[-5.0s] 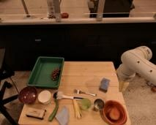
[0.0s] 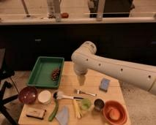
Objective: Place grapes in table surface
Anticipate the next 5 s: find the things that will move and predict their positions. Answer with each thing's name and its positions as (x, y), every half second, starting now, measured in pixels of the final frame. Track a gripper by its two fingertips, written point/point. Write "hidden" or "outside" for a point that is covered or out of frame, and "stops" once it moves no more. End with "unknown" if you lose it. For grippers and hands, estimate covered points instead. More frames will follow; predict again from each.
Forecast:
robot's right gripper: (81, 85)/(74, 68) (77, 84)/(71, 67) (74, 83)/(69, 67) (72, 83)/(67, 67) (70, 83)/(66, 68) (68, 82)/(64, 67) (64, 81)/(60, 66) (63, 80)/(59, 66) (61, 79)/(58, 66) (61, 80)/(58, 67) (61, 81)/(58, 68)

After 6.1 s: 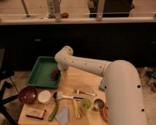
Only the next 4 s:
robot's right gripper: (64, 79)/(59, 66) (61, 76)/(57, 63) (55, 75)/(49, 62) (55, 77)/(49, 64) (55, 77)/(50, 65) (56, 78)/(50, 66) (56, 79)/(51, 68) (56, 79)/(51, 68) (57, 80)/(51, 69)

